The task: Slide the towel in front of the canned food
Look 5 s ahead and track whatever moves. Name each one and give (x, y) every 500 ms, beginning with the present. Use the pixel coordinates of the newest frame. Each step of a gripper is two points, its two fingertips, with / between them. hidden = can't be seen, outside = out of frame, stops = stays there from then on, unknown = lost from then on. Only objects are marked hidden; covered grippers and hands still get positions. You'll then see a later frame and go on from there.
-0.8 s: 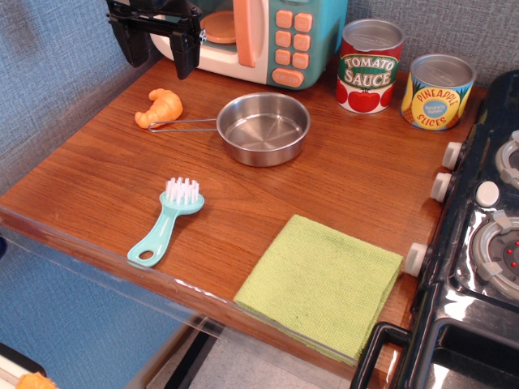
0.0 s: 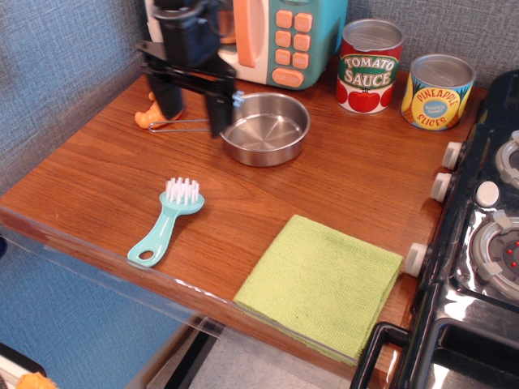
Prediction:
green towel: (321, 285) (321, 285) (321, 285) (321, 285) (327, 271) (344, 211) (361, 174) (371, 152) (365, 147) stops
black robot gripper: (171, 118)/(217, 136) (212, 185)/(260, 216) (247, 240)/(297, 280) (272, 274)/(320, 316) (281, 263)/(330, 300) (301, 208)/(351, 233) (320, 172)/(369, 193) (334, 139)/(384, 157) (345, 64)/(401, 76) (308, 60)/(363, 73) (228, 106)/(278, 124)

